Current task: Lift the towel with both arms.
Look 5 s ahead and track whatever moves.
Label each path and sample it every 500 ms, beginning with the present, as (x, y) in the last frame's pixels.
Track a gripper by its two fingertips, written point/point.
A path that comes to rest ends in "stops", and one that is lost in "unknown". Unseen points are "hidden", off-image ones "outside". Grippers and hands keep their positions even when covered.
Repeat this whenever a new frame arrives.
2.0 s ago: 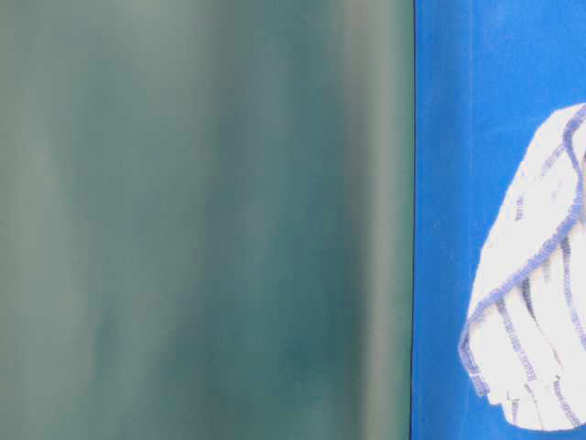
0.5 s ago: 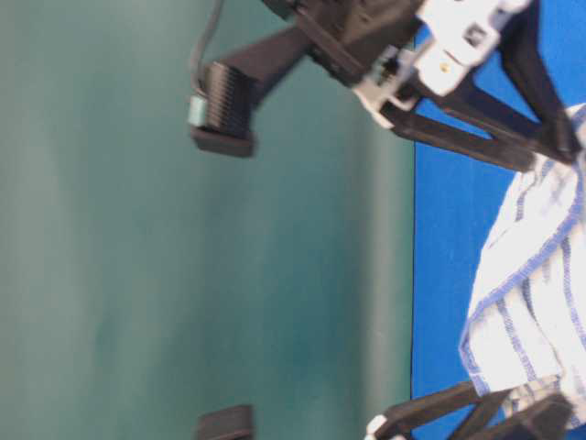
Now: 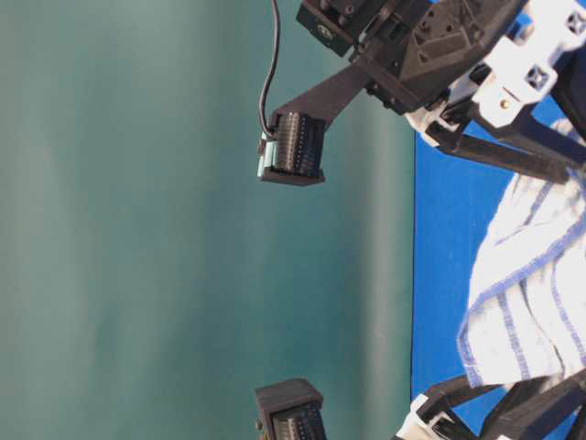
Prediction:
white towel with blue stripes: (540, 280) (531, 284) (307, 270) (90, 250) (27, 254) (115, 266) (381, 269) (559, 270) (559, 270) (559, 270) (560, 275)
left gripper: (545, 376)/(584, 378) (568, 374)/(581, 376) (299, 365)/(305, 372) (82, 354)/(89, 361) outside outside outside (362, 365)/(379, 408) (562, 369)/(584, 422) (578, 354)/(584, 388) (584, 375)/(584, 390)
right gripper: (566, 176)/(584, 167) (576, 174)/(584, 174) (279, 164)/(284, 166) (26, 147)/(30, 148) outside outside outside (358, 152)/(369, 137) (578, 156)/(584, 138) (583, 151)/(584, 141) (584, 151)/(584, 147)

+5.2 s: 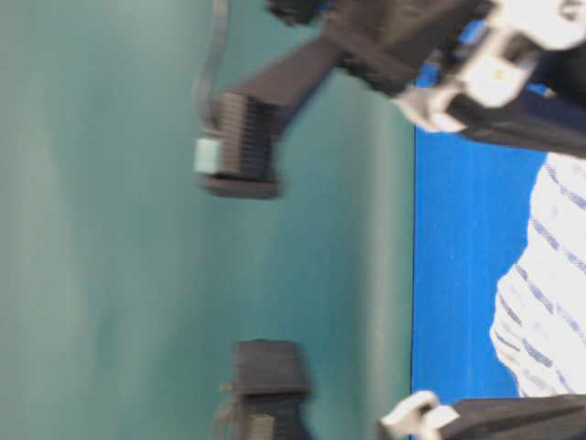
white towel with blue stripes: (560, 280) (427, 257) (172, 257) (292, 250) (416, 244) (521, 243) (536, 266) (536, 266) (536, 266) (535, 265) (517, 271)
left gripper: (584, 400)/(584, 406) (342, 389)/(349, 400) (85, 388)/(90, 397) outside outside outside (199, 382)/(214, 397) (433, 398)/(467, 431) (560, 373)/(584, 407) (584, 352)/(584, 380) (540, 390)/(543, 397)
right gripper: (584, 154)/(584, 151) (326, 171)/(332, 170) (27, 162)/(34, 163) outside outside outside (193, 137)/(208, 130) (439, 141)/(476, 135) (548, 156)/(581, 154) (571, 164)/(584, 164) (525, 167)/(534, 166)

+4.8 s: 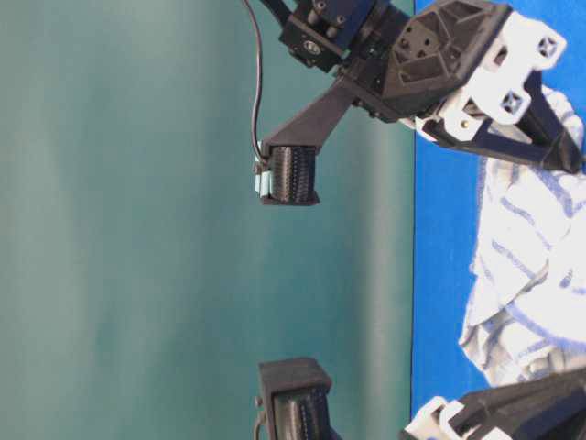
white towel with blue stripes: (535, 264) (449, 275) (228, 256) (86, 251) (58, 246) (120, 252) (542, 238) (542, 238) (542, 240) (542, 242) (517, 251)
left gripper: (584, 372)/(584, 379) (411, 412)/(417, 421) (119, 417)/(125, 425) outside outside outside (27, 388)/(30, 405) (273, 357)/(288, 401) (404, 353)/(413, 395) (535, 350)/(538, 388) (528, 364)/(530, 394)
right gripper: (570, 169)/(580, 168) (412, 166)/(418, 164) (174, 165)/(180, 162) outside outside outside (19, 175)/(28, 169) (295, 158)/(307, 150) (417, 152)/(424, 147) (539, 147)/(541, 143) (525, 156)/(527, 154)

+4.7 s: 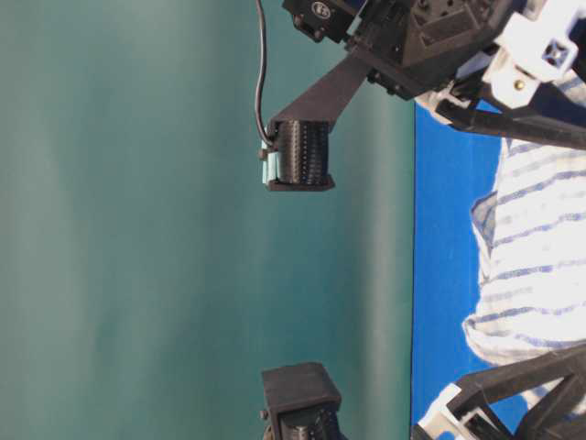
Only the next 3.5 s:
white towel with blue stripes: (542, 243) (501, 256) (460, 268) (290, 284) (140, 296) (114, 304) (118, 311) (542, 261)
left gripper: (584, 348)/(584, 385) (491, 374)/(495, 399) (397, 401)/(404, 413) (118, 421)/(129, 429) outside outside outside outside
right gripper: (584, 145)/(584, 142) (487, 164)/(490, 161) (388, 183)/(393, 180) (130, 206)/(136, 204) outside outside outside outside

